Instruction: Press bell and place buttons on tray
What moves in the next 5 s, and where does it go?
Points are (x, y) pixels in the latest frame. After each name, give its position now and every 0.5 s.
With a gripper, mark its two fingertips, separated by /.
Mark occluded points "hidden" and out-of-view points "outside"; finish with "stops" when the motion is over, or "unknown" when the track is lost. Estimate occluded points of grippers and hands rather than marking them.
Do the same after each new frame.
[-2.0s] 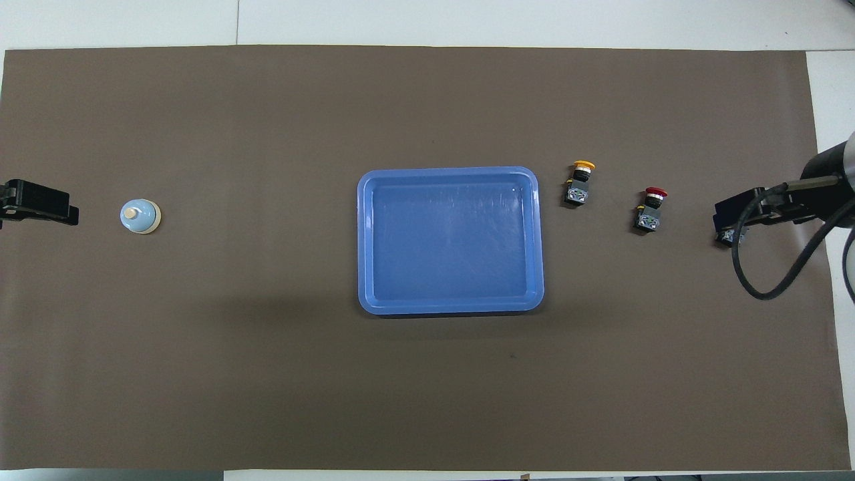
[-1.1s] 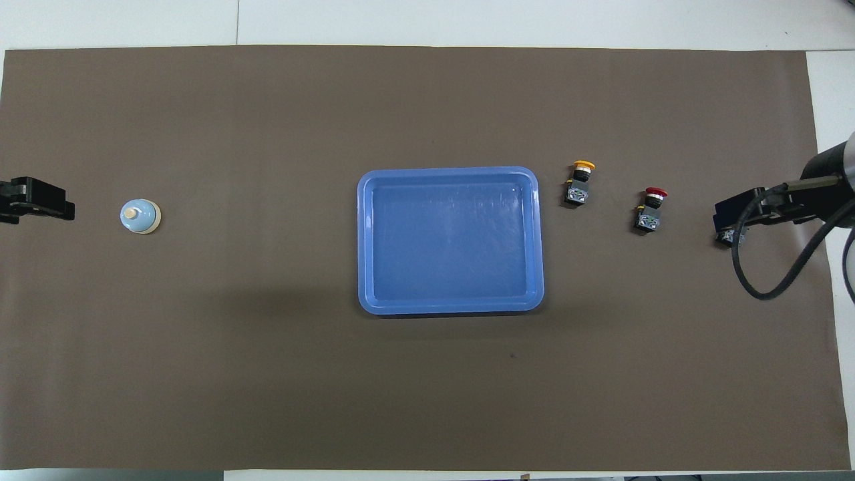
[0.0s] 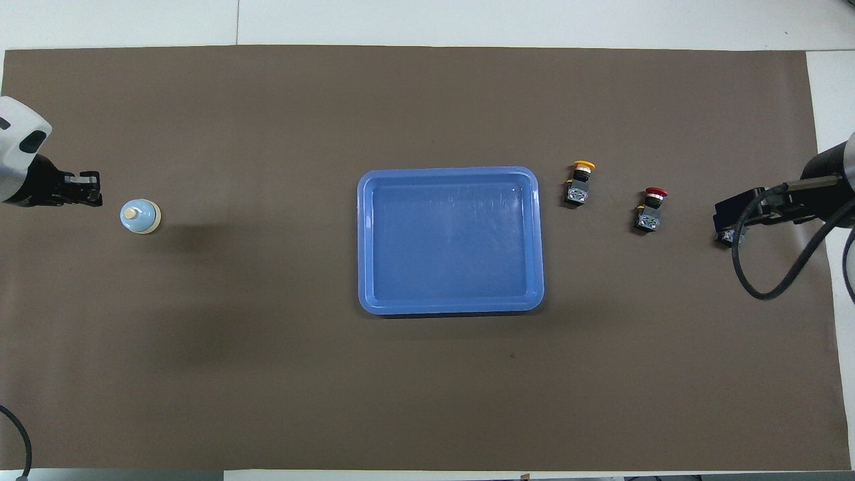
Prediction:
robot's left gripper: (93, 197)/(92, 197) (113, 206)/(112, 206) (127, 209)/(127, 209) (121, 217)/(100, 220) (97, 252)/(31, 258) (94, 241)/(28, 247) (98, 224)/(28, 226) (107, 226)/(38, 226) (111, 240)/(43, 240) (106, 218)/(36, 218) (104, 221)/(33, 221)
robot's right gripper: (794, 214)/(721, 222) (794, 214)/(721, 222) (794, 214)/(721, 222) (794, 214)/(721, 222) (794, 214)/(721, 222) (794, 214)/(721, 222) (794, 214)/(721, 222) (797, 214)/(724, 222) (711, 207)/(646, 210) (626, 192)/(577, 193) (599, 178)/(553, 178)

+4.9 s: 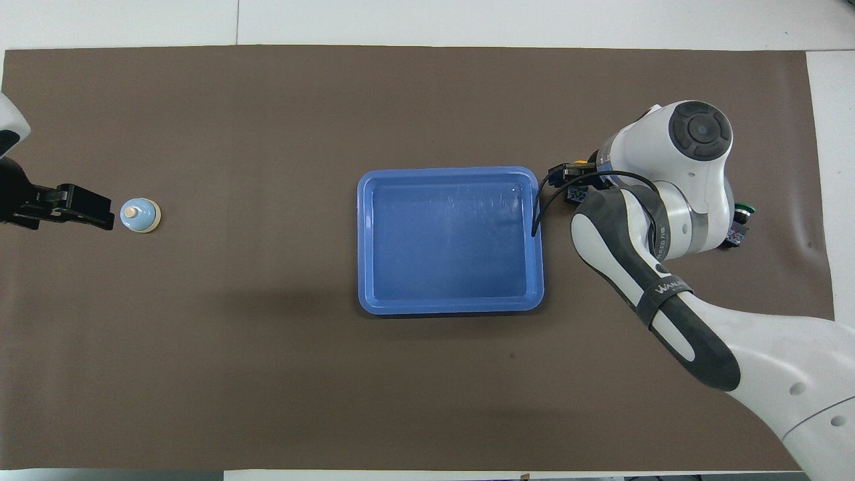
yellow-capped push button: (578, 183) (578, 183) (578, 183) hidden hidden hidden (481, 224) stops
robot's right gripper: (601, 179)/(555, 179) (593, 177)/(549, 177) (583, 179)/(559, 177) (584, 181)/(564, 179) (539, 187)/(517, 184) (502, 213)/(482, 209) (491, 223)/(471, 219) (499, 224)/(468, 216) (580, 196)/(529, 181) (684, 191)/(631, 180) (683, 210)/(635, 198)

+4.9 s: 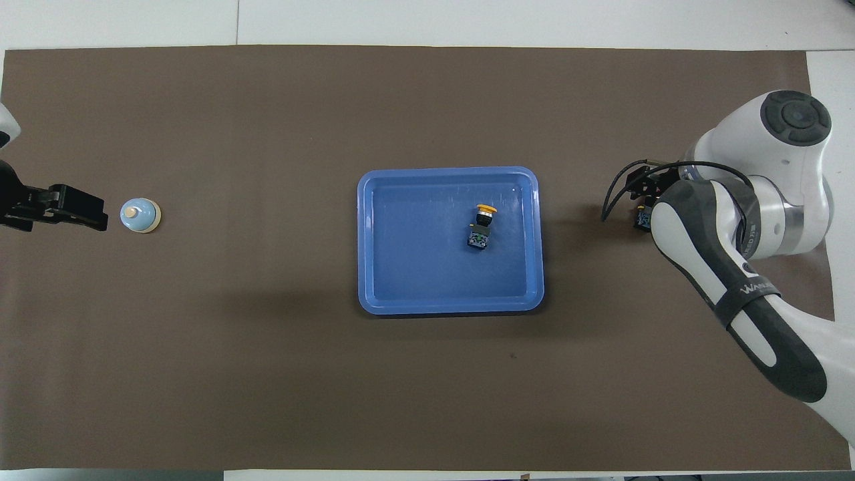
red-capped push button: (649, 210) (649, 210) (649, 210) (649, 210) hidden hidden hidden hidden hidden hidden (434, 226)
robot's right gripper: (684, 210)/(635, 198) (675, 216)/(628, 205) (665, 220)/(635, 213) (671, 211)/(649, 207) (608, 184)/(584, 182) (495, 218)/(473, 213) (433, 230)/(412, 225) (439, 231)/(420, 225) (440, 234)/(421, 228) (456, 235)/(412, 222) (574, 189)/(521, 174)

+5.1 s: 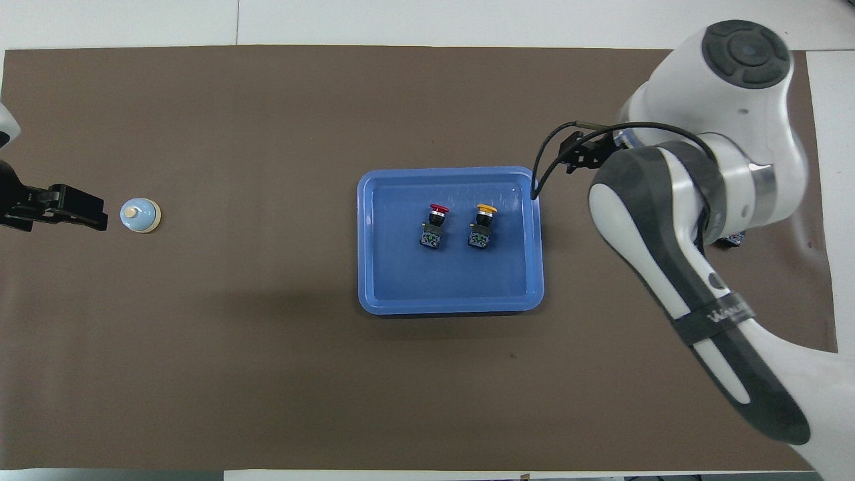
green-capped push button: (735, 226) hidden (735, 226) (735, 226) (735, 226) hidden hidden hidden hidden hidden (398, 247)
robot's right gripper: (628, 179)/(573, 167) (760, 193)/(704, 184) (766, 221)/(715, 210) (765, 229)/(717, 217) (746, 229)/(714, 222) (735, 219)/(711, 215) (600, 190)/(574, 190) (463, 236)/(439, 233) (410, 246)/(388, 244) (410, 250)/(386, 247) (485, 207)/(434, 195)

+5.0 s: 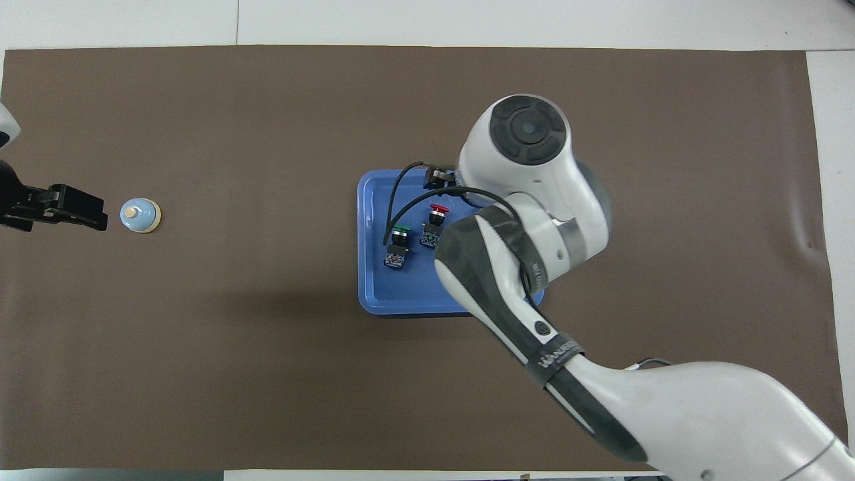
robot's left gripper: (96, 221)/(25, 223) (96, 221)/(25, 223) (95, 223)/(24, 225) (75, 224)/(59, 226) (114, 209)/(114, 209) (126, 205)/(121, 205) (107, 228)/(56, 234) (108, 242)/(44, 245) (111, 224)/(45, 225) (101, 215)/(33, 216) (99, 215)/(31, 216)
robot's right gripper: (490, 204)/(439, 192) (647, 173)/(590, 176) (734, 198)/(666, 203) (788, 233)/(714, 236) stops

